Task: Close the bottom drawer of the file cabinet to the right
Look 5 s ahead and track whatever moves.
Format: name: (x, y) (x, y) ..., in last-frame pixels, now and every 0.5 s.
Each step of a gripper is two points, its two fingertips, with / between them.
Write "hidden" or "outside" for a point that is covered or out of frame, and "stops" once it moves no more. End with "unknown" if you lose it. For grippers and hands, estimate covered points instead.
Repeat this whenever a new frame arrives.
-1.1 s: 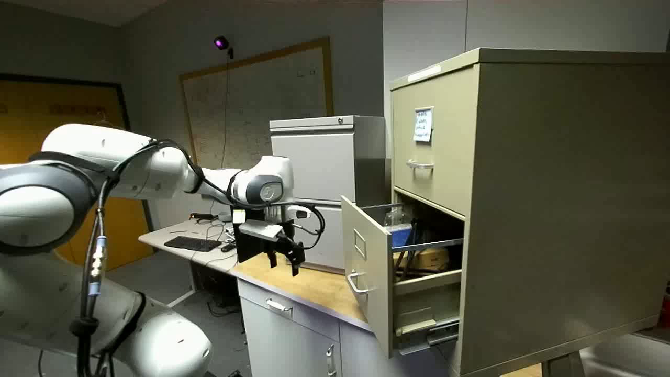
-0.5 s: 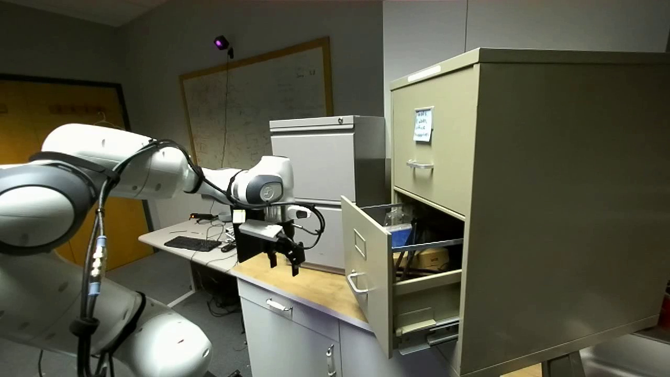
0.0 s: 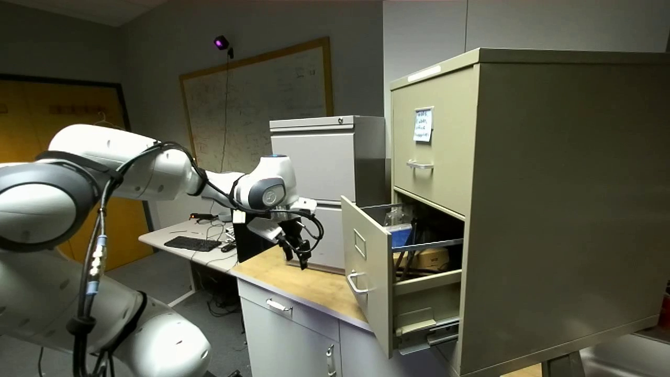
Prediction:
beige file cabinet drawer: (399, 272) (400, 272) (401, 272) (411, 269) (415, 267) (420, 266) (424, 264) stops
gripper: (304, 269)/(290, 260) (326, 261)/(323, 257) (349, 256)/(349, 256) (365, 254)/(365, 254) (375, 252)/(375, 252) (382, 251)/(382, 251) (396, 253)/(396, 253) (398, 256)/(398, 256) (398, 250)/(399, 249) (398, 238)/(398, 238) (396, 234)/(396, 234)

